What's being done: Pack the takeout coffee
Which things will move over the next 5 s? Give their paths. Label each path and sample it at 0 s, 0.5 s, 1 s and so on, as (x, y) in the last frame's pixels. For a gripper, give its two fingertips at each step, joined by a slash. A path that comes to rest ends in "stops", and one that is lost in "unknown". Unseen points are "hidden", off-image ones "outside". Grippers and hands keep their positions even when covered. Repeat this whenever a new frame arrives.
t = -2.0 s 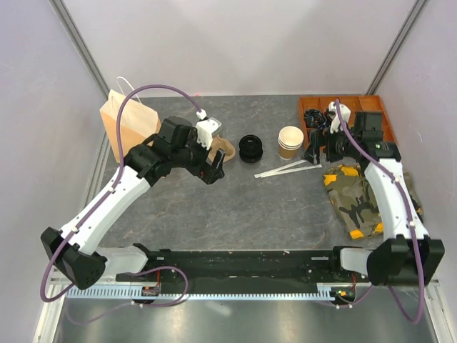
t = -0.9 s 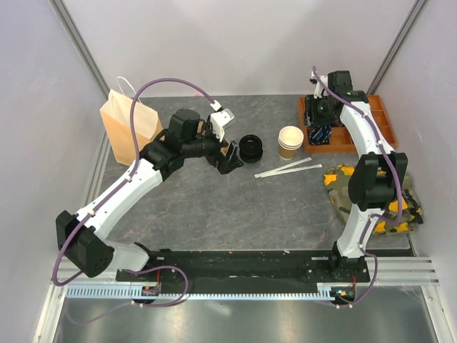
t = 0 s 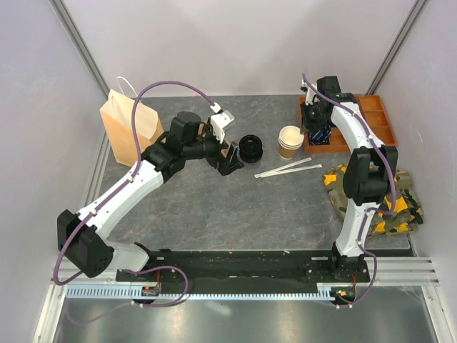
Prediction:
single brown paper cup: (290, 141) (289, 140) (288, 140) (286, 146) (283, 147) (281, 149) (281, 149) (281, 148) (282, 151) (286, 149) (287, 146)
stack of paper cups: (290, 144) (289, 143) (288, 143) (285, 149) (282, 151) (281, 152) (281, 152) (280, 152) (281, 154) (284, 153) (286, 151)
robot's left gripper: (230, 147)/(244, 164) (229, 148)/(243, 165) (239, 146)/(255, 156) (259, 146)/(272, 144) (266, 147)/(273, 143) (269, 146)/(274, 143) (270, 147)/(274, 144) (271, 146)/(275, 143) (268, 140)/(277, 153) (286, 161)/(286, 176) (294, 157)/(293, 173)
robot's right gripper: (302, 132)/(303, 132) (301, 132)/(301, 132) (300, 131)/(300, 131) (297, 138)/(297, 138) (295, 141)/(295, 141) (294, 141)/(294, 141) (293, 141)/(293, 141) (294, 141)/(294, 141) (295, 145)/(295, 145) (300, 148)/(300, 148) (302, 147)/(302, 147)

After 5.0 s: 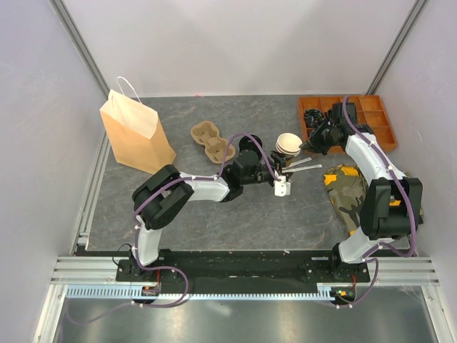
single brown paper cup: (287, 146) (287, 146) (287, 145) (288, 144) (295, 147) (288, 148) (280, 149) (283, 140) (286, 132) stops
stack of paper cups: (286, 151) (286, 151) (286, 149) (287, 147) (297, 151) (291, 150) (283, 149) (285, 142) (288, 134) stops
robot's left gripper: (294, 157)/(293, 173) (297, 156)/(296, 171) (296, 153)/(296, 169) (294, 152)/(293, 167) (290, 152)/(290, 167) (290, 152)/(290, 168) (280, 138)/(282, 153) (265, 131)/(270, 135) (268, 125)/(275, 128) (269, 125)/(277, 128) (272, 121)/(278, 123)
robot's right gripper: (302, 147)/(302, 147) (302, 148)/(302, 148) (301, 147)/(301, 147) (300, 145)/(300, 145) (296, 146)/(296, 146) (295, 145)/(295, 145) (297, 144)/(297, 144) (298, 140)/(298, 140) (295, 131)/(295, 132) stops

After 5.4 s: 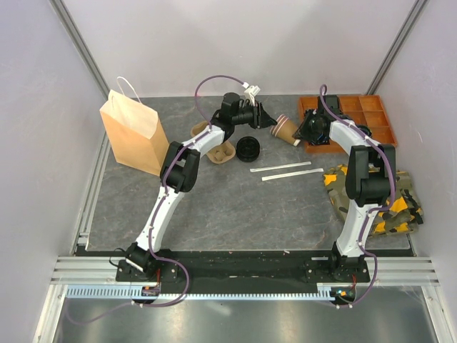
single brown paper cup: (285, 129) (284, 130) (284, 130) (284, 125) (279, 130) (273, 146) (273, 147) (273, 147) (273, 147) (275, 142) (276, 133)
stack of paper cups: (287, 131) (286, 131) (286, 131) (286, 127) (281, 133) (274, 148) (274, 150) (274, 150) (273, 150) (275, 148) (276, 146)
robot's left gripper: (275, 122)/(277, 123) (276, 121)/(278, 122) (276, 126)/(276, 126) (275, 126)/(275, 126) (287, 127)/(287, 127) (277, 140)/(277, 140) (278, 144)/(278, 144) (279, 144)/(279, 144) (280, 144)/(280, 144) (283, 139)/(283, 139) (283, 136)/(283, 136)
robot's right gripper: (294, 136)/(296, 137) (294, 137)/(296, 138) (294, 138)/(295, 138) (291, 133)/(293, 134) (292, 130)/(297, 134) (285, 143)/(294, 149) (284, 141)/(291, 146) (283, 142)/(290, 148) stops

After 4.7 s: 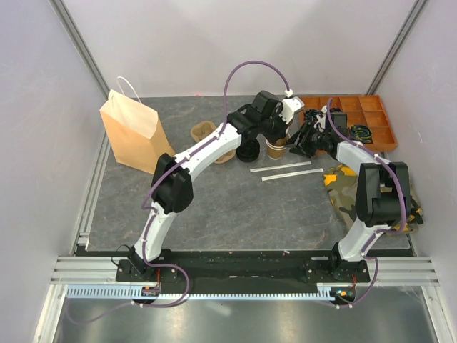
single brown paper cup: (277, 137) (276, 129) (256, 165) (249, 190) (257, 195) (254, 195) stops
robot's left gripper: (285, 136)/(285, 136) (279, 130)/(279, 130) (259, 138)/(259, 138) (254, 210)/(254, 210) (260, 205)/(260, 205) (255, 206)/(255, 206) (256, 193)/(256, 208) (241, 115)/(249, 125) (240, 134)/(246, 139) (238, 139)/(244, 144) (241, 140)/(241, 141)
robot's right gripper: (284, 145)/(290, 150) (284, 145)/(291, 150) (283, 138)/(291, 145) (283, 126)/(296, 134) (284, 132)/(299, 138) stops

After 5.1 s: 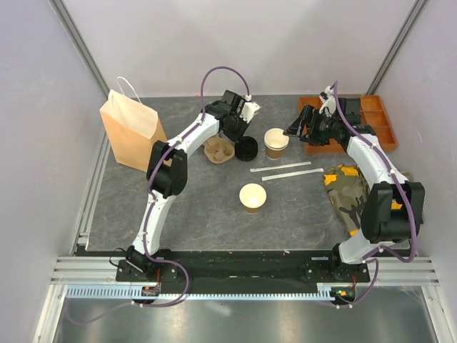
black cup lid: (246, 147) (249, 144) (256, 146) (250, 165) (254, 139) (258, 140) (261, 147) (261, 150) (262, 151) (262, 149) (265, 148)
robot's left gripper: (241, 141)/(241, 141) (242, 138)/(242, 138) (256, 142)/(256, 142) (253, 170)/(253, 170) (258, 136)/(258, 136) (265, 143)/(265, 143) (268, 147)/(268, 147) (270, 150)/(270, 150) (272, 152)/(272, 152) (273, 151)/(273, 151) (271, 151)/(267, 150)
robot's right gripper: (285, 133)/(301, 139) (285, 130)/(300, 135) (296, 137)/(310, 115) (298, 169)/(308, 144) (283, 134)/(287, 121) (275, 138)/(279, 126) (282, 143)/(284, 138) (277, 143)/(280, 136) (274, 143)/(277, 136) (274, 139)/(274, 139) (276, 136)/(276, 136)

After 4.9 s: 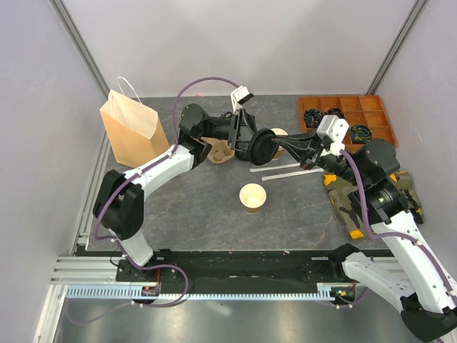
black cup lid: (263, 146) (271, 153) (269, 164) (257, 188) (252, 196) (254, 191) (256, 191) (255, 188) (254, 192) (253, 194) (253, 196)
robot's left gripper: (273, 153)/(268, 152) (258, 122)/(268, 130) (216, 111)/(233, 126) (206, 139)/(219, 155) (210, 144)/(222, 160) (220, 145)/(229, 157) (221, 141)/(229, 154) stops
robot's right gripper: (275, 136)/(275, 136) (286, 144)/(286, 144) (277, 153)/(277, 153) (254, 183)/(254, 183) (253, 184)/(253, 184) (256, 179)/(256, 179) (260, 180)/(260, 180) (259, 177)/(259, 177) (258, 182)/(258, 182) (257, 183)/(257, 183) (256, 186)/(256, 186)

